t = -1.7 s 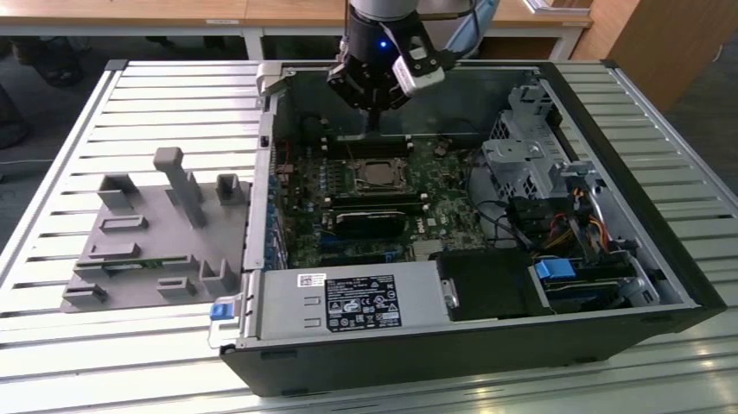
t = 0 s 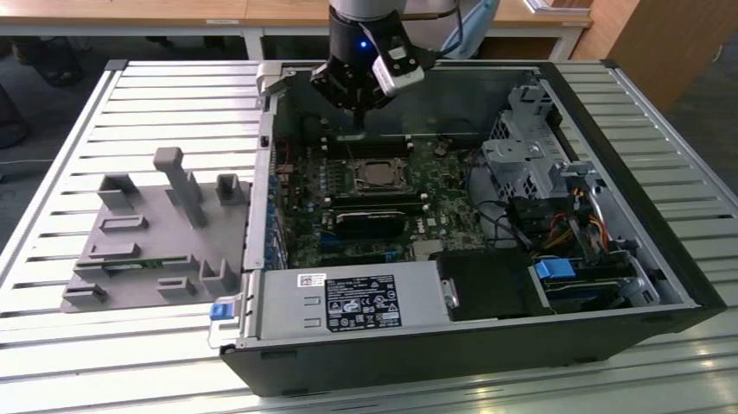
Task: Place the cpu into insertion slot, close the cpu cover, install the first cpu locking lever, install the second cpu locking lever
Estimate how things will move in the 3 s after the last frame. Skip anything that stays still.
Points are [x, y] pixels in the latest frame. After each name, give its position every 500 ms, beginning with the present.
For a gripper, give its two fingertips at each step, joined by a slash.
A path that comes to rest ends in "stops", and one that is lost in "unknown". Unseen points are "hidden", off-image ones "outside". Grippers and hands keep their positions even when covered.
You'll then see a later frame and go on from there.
gripper: [358, 135]/[357, 135] [353, 137]/[352, 137] [351, 138]/[351, 138] [350, 140]/[350, 140] [347, 141]/[347, 141] stops

